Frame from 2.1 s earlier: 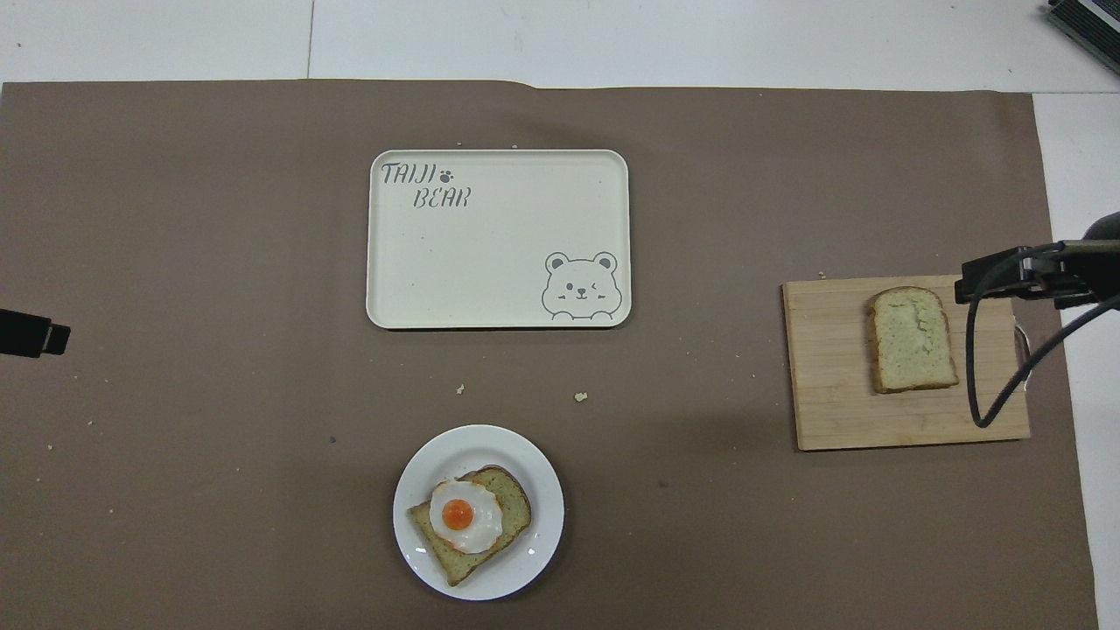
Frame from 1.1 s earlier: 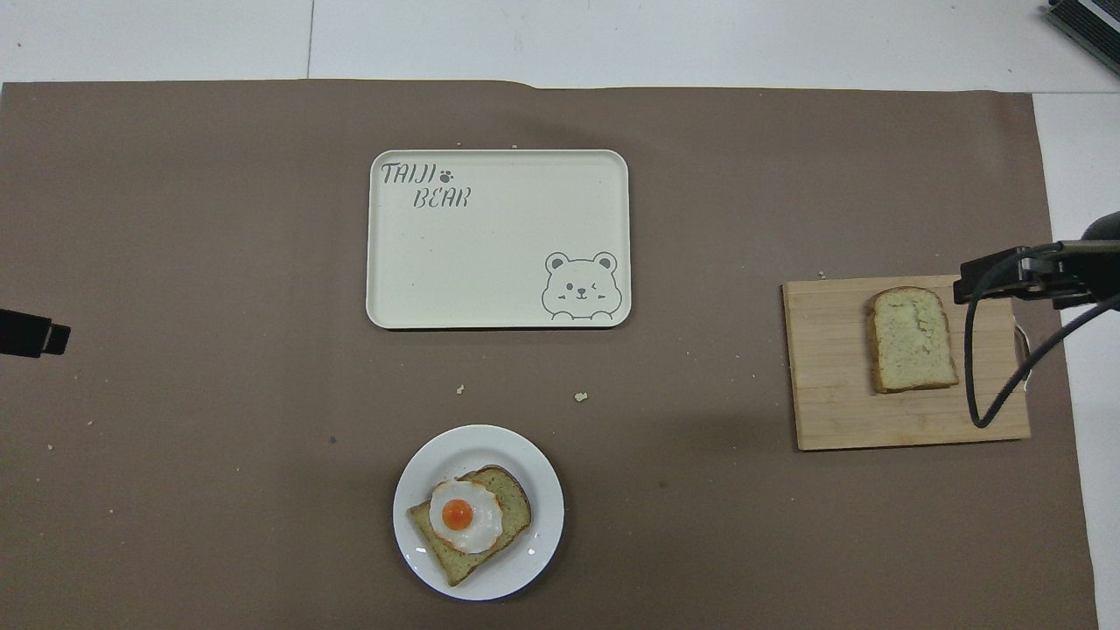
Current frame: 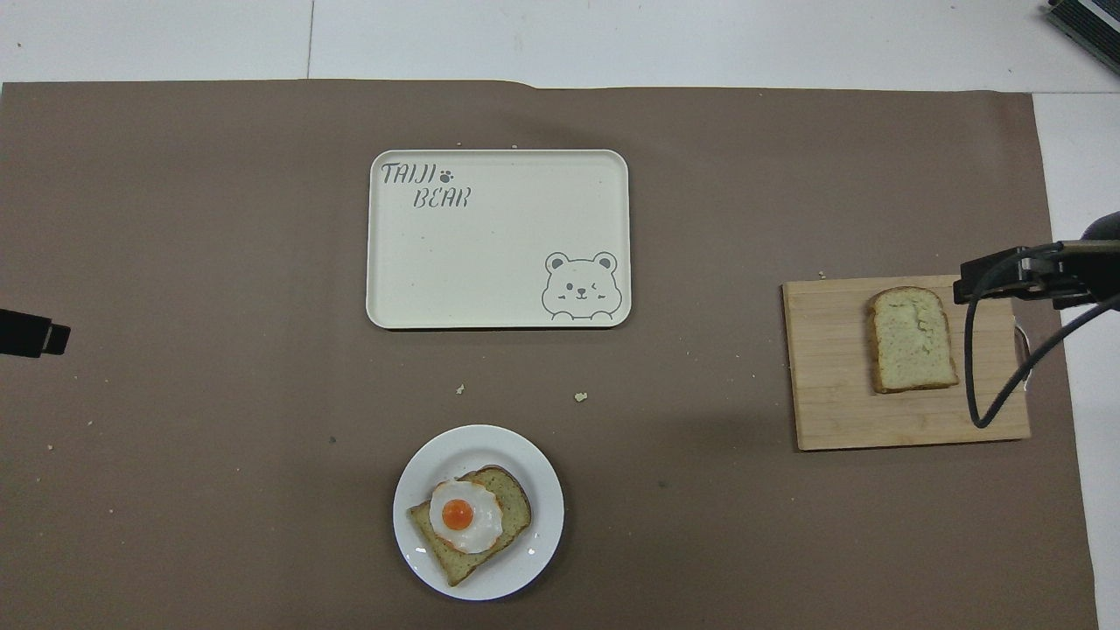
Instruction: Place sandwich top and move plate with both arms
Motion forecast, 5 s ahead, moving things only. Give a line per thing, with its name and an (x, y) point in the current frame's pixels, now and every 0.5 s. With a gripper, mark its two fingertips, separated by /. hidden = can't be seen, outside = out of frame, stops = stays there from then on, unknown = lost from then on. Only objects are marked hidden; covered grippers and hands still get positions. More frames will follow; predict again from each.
plain bread slice: (912, 340) (912, 340) (912, 340) (912, 340) (912, 340) (912, 340) (912, 340) (912, 340) (912, 338) (915, 333) (897, 308)
robot's right gripper: (1056, 296)/(962, 291) (1056, 296)/(962, 291) (1054, 296)/(961, 292) (1055, 301)/(962, 296) (1088, 317)/(1000, 309) (1062, 337)/(990, 338) (1023, 340)/(966, 347) (980, 351)/(943, 353) (952, 353)/(940, 353) (952, 347)/(949, 348) (948, 320)/(945, 321)

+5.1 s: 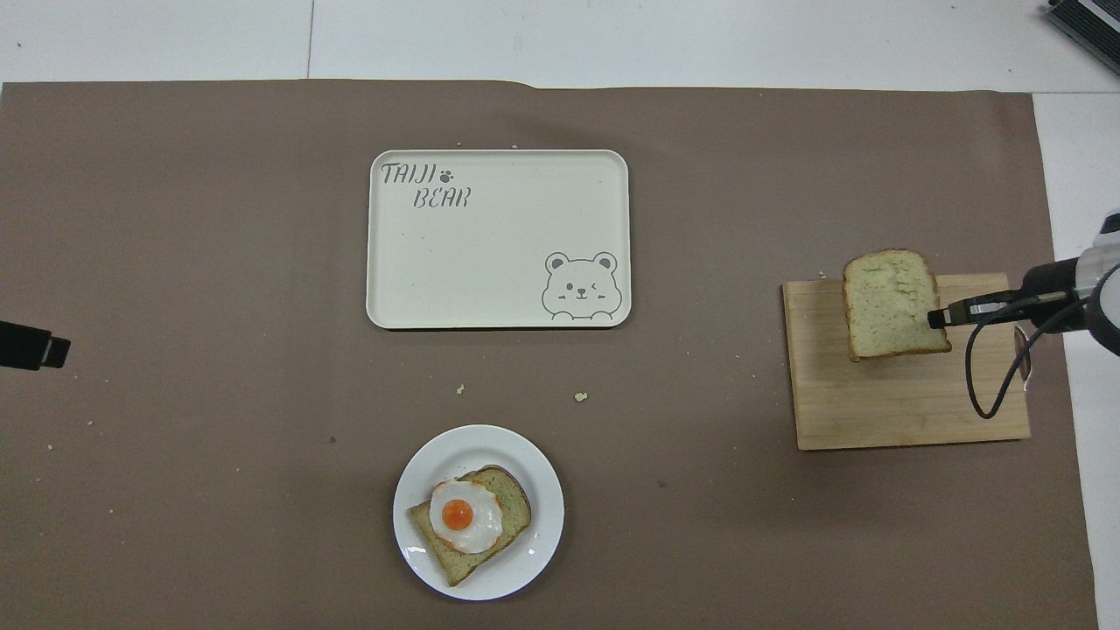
plain bread slice: (894, 304) (765, 330) (615, 368) (519, 426) (489, 465) (478, 485) stops
robot's left gripper: (40, 355)/outside (39, 355)/outside (39, 355)/outside (39, 355)/outside (39, 355)/outside (39, 356)/outside (39, 359)/outside (41, 376)/outside (66, 417)/outside (193, 420)/(129, 415) (281, 443)/(237, 442)
robot's right gripper: (936, 318)/(933, 318) (809, 337)/(807, 338) (644, 377)/(641, 377) (556, 448)/(552, 448) (521, 495)/(517, 494) (509, 522)/(498, 515) (548, 510)/(499, 469) (641, 455)/(578, 416) (786, 372)/(708, 349) (925, 322)/(833, 322) (1042, 309)/(944, 309)

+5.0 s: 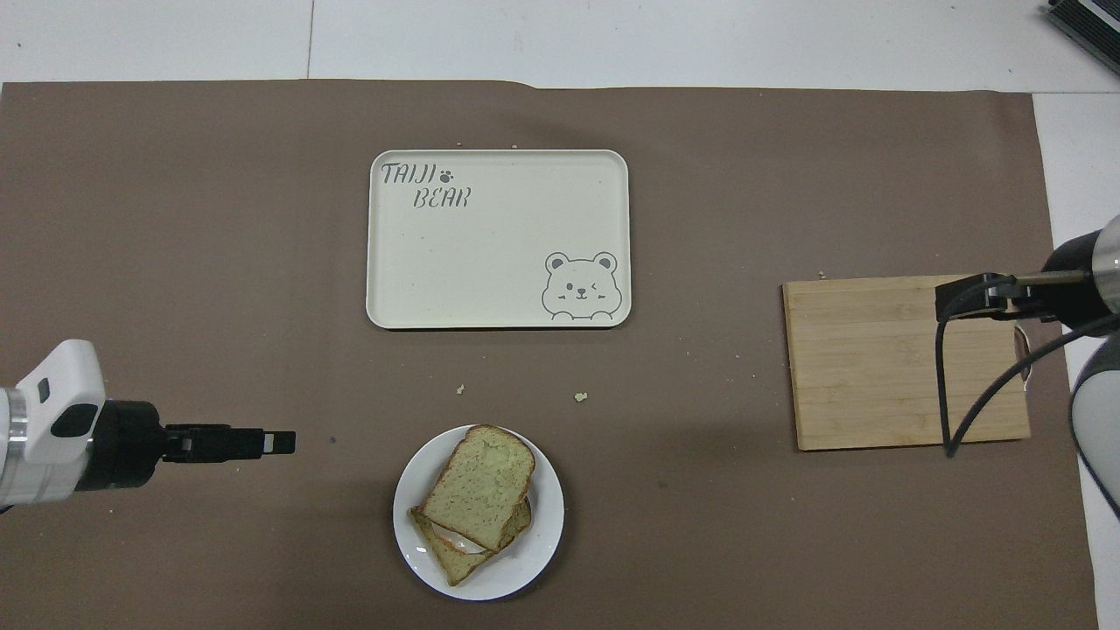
plain bread slice: (478, 486) (478, 486) (478, 486) (481, 486) (486, 486) (493, 470) (481, 391) (462, 296) (459, 225) (467, 202) (479, 203)
round white plate: (478, 511) (478, 511) (478, 511) (480, 511) (484, 511) (493, 496) (485, 420) (471, 328) (470, 256) (478, 231) (488, 231)
egg-topped toast slice: (471, 523) (471, 523) (471, 523) (474, 523) (479, 523) (488, 510) (481, 436) (469, 346) (469, 272) (475, 247) (485, 247)
fried egg: (465, 516) (465, 516) (465, 516) (468, 516) (473, 516) (482, 501) (475, 427) (462, 337) (463, 264) (470, 239) (479, 238)
robot's left gripper: (281, 443)/(237, 442) (333, 461)/(303, 452) (401, 468)/(379, 455) (421, 480)/(406, 470) (423, 475)/(421, 473) (430, 467)/(428, 466) (416, 431)/(414, 430) (393, 329)/(392, 329) (387, 242)/(386, 243) (413, 230)/(412, 232) (421, 226)/(413, 232)
robot's right gripper: (1042, 309)/(944, 309) (1074, 304)/(975, 300) stops

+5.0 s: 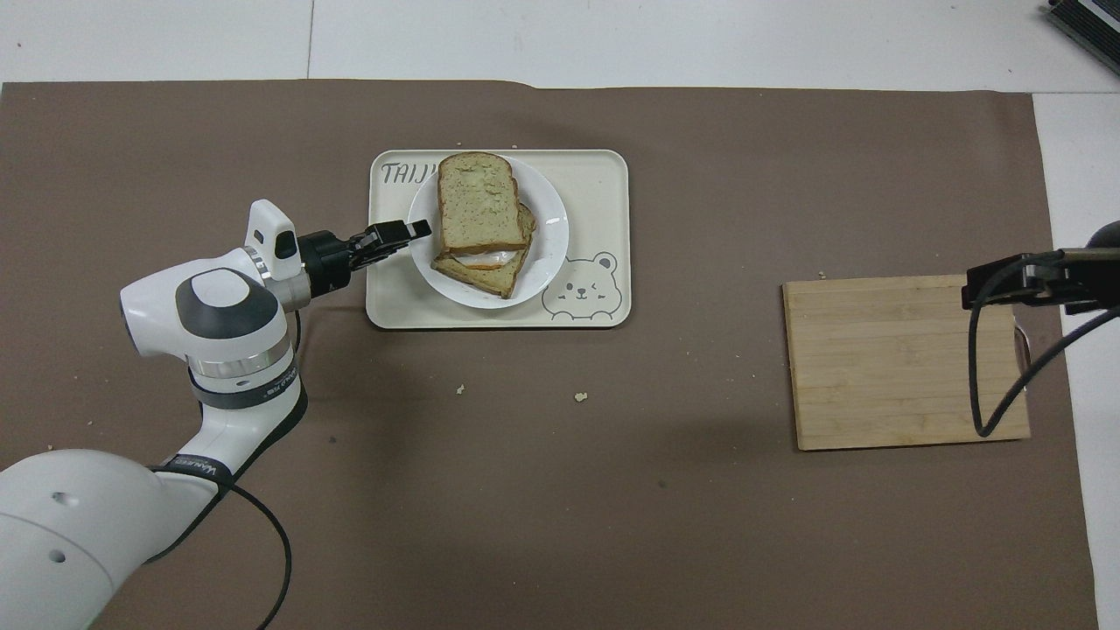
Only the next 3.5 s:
robot's left gripper: (421, 226)/(413, 232) (388, 198)/(357, 216) (346, 175)/(302, 189) (245, 190)/(181, 187) (141, 247)/(56, 229) (69, 308)/outside (21, 322)/outside (35, 350)/outside

